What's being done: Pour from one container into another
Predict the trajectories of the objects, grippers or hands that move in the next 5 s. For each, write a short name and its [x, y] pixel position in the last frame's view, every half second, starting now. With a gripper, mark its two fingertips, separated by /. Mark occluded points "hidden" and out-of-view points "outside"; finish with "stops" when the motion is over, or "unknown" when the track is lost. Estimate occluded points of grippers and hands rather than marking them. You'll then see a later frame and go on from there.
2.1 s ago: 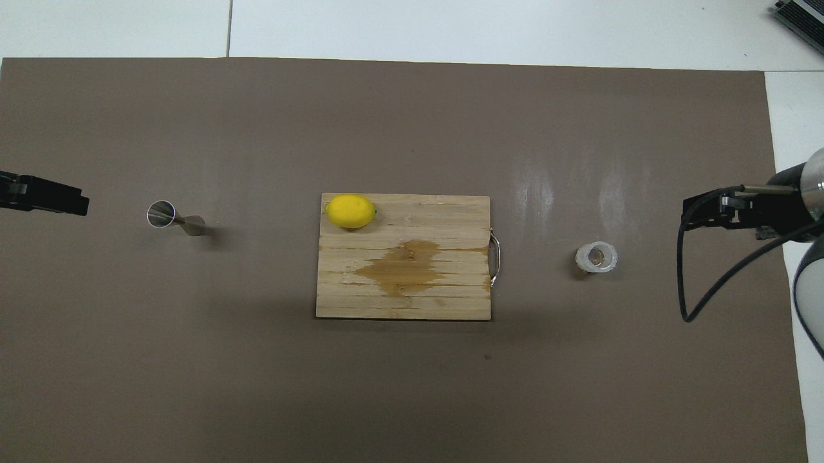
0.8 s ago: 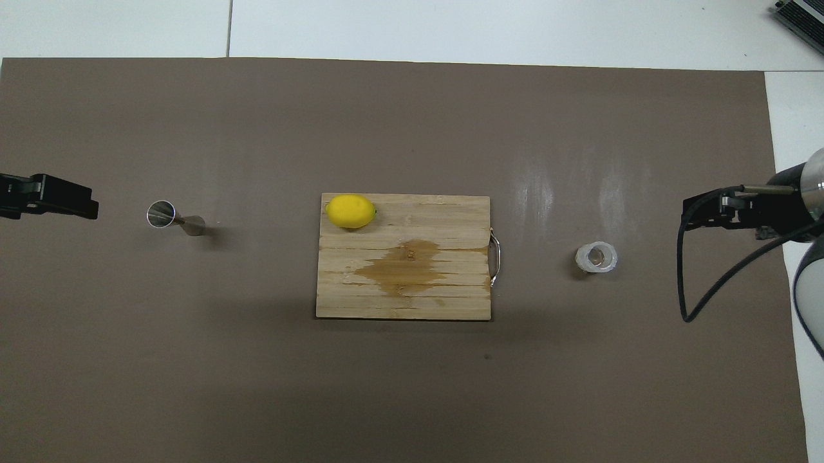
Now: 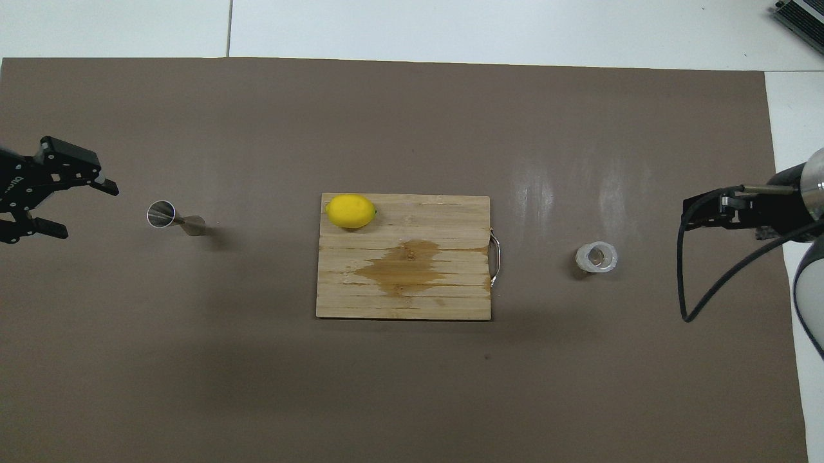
robot's left gripper: [109, 191]/[63, 232] [89, 194]/[61, 245] [98, 190]/[86, 243] [116, 193]/[110, 242] [143, 197]/[140, 245] [155, 196]/[153, 244] [165, 196]/[163, 244] [169, 199]/[167, 246] [172, 198]/[170, 246] [172, 198]/[171, 245] [175, 203]/[174, 241]

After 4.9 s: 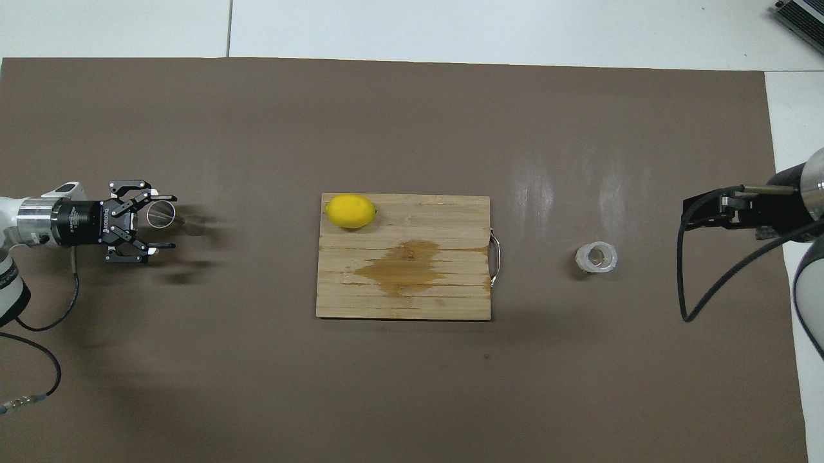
metal jigger: [175, 219] [175, 222] [174, 218] [168, 201] [196, 191] [259, 197] [332, 212] [378, 221] [400, 231] [410, 241] [420, 252]
robot's left gripper: [175, 202]/[174, 241] [179, 212]/[178, 233] [178, 206]/[178, 227] [172, 190]/[173, 211] [195, 176]/[195, 200] [266, 182]/[269, 206] [341, 201]/[346, 224] [385, 205]/[394, 227] [402, 217]/[411, 237] [409, 225]/[418, 245] [424, 237]/[432, 257]

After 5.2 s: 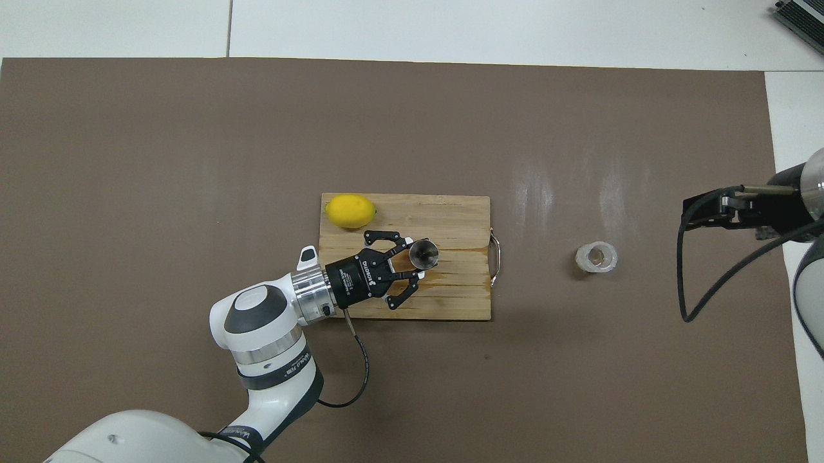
robot's left gripper: [426, 239]/[434, 259] [435, 249]/[442, 269] [435, 252]/[442, 272] [433, 251]/[441, 275] [418, 241]/[435, 286] [405, 229]/[424, 274] [389, 222]/[409, 268] [380, 219]/[399, 266] [373, 214]/[388, 262] [357, 195]/[364, 248] [314, 180]/[311, 236]
robot's right gripper: [757, 231]/[687, 223] [757, 231]/[687, 223] [757, 231]/[687, 223] [757, 231]/[687, 223] [765, 231]/[695, 222] [755, 215]/[687, 212] [711, 217]/[658, 243] [674, 224]/[648, 266] [644, 231]/[634, 276] [622, 238]/[617, 282] [603, 238]/[597, 281]

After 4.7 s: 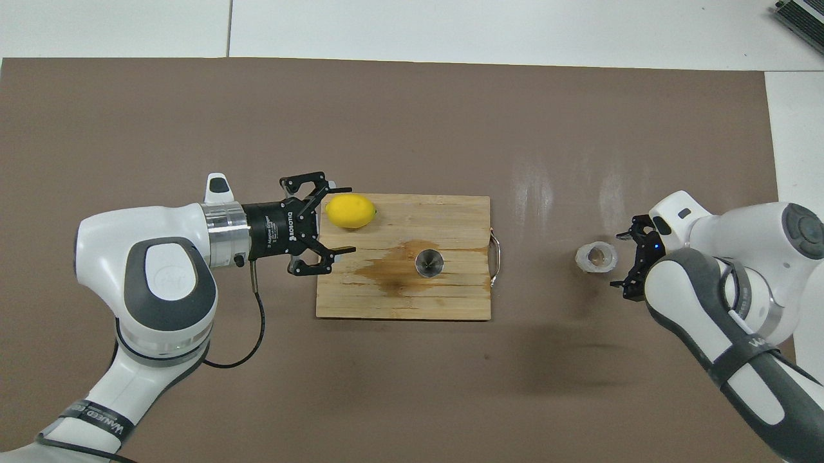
small translucent cup: [596, 257] [596, 257] [596, 257] [594, 258] [587, 252] [555, 235] [527, 225] [504, 218] [496, 221] hidden hidden
robot's left gripper: [347, 189]/[351, 243] [297, 174]/[291, 231] [259, 165]/[242, 218] [232, 162]/[202, 208] [175, 154]/[130, 185] [130, 146]/[73, 158] [96, 168]/[22, 160] [89, 174]/[17, 171] [92, 178]/[20, 177] [111, 184]/[39, 184] [128, 187]/[58, 186]
robot's right gripper: [620, 239]/[615, 282] [596, 238]/[592, 281] [595, 240]/[591, 282] [591, 248]/[589, 273] [587, 243]/[584, 267] [547, 224]/[541, 249] [526, 209]/[519, 235] [509, 205]/[501, 232] [501, 209]/[495, 237] [496, 208]/[491, 237] [490, 209]/[486, 239]

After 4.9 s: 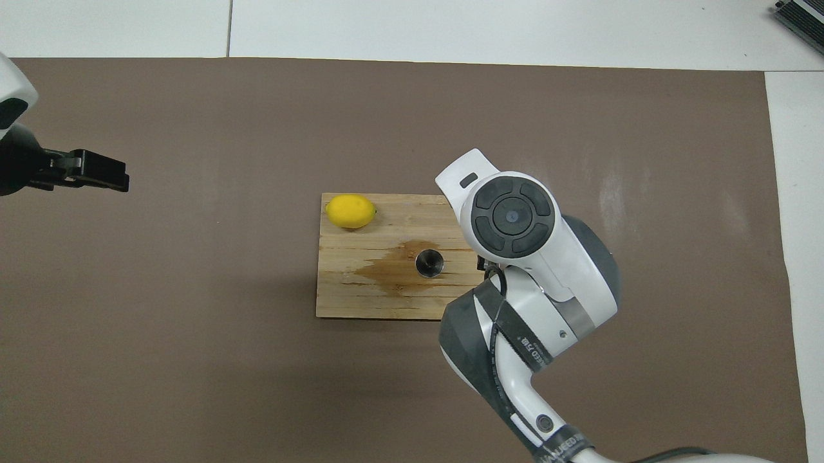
small translucent cup: hidden hidden hidden [469, 239] [466, 239] [466, 242] [467, 246] [466, 249] stops
robot's left gripper: [125, 184]/[54, 183] [125, 197]/[53, 195] [116, 199]/[44, 193] [105, 196]/[33, 191] [107, 197]/[35, 193] stops
robot's right gripper: [491, 208]/[487, 237] [482, 211]/[479, 240] [470, 217]/[469, 246] [465, 221]/[467, 250] [465, 219]/[467, 248] [462, 223]/[466, 251] [466, 227]/[470, 255] stops

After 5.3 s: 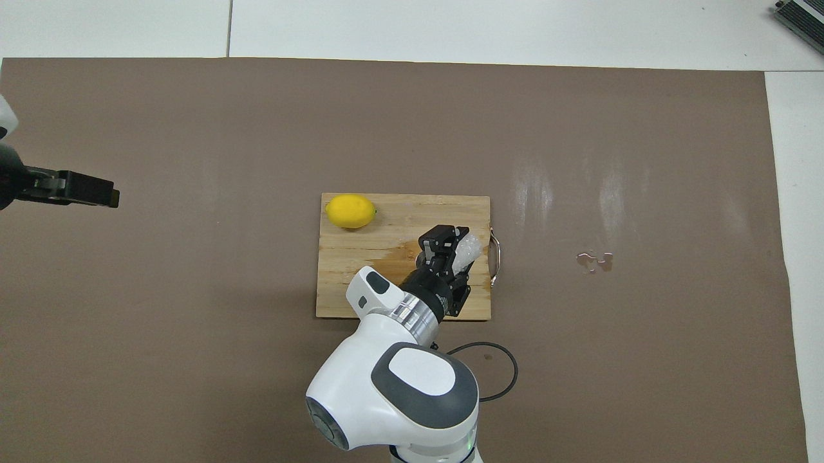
small translucent cup: [465, 251] [466, 250] [469, 250] [469, 251] [469, 255] [472, 259] [476, 262] hidden [532, 250] [542, 252] [558, 257]
robot's right gripper: [464, 228]/[470, 253] [464, 226]/[471, 251] [466, 226]/[473, 251] [467, 226]/[473, 251] [467, 232]/[471, 257] [473, 233]/[473, 259] [486, 242]/[479, 270] [512, 250]/[498, 276] [538, 243]/[526, 267] [547, 242]/[542, 267] [561, 249]/[561, 274]

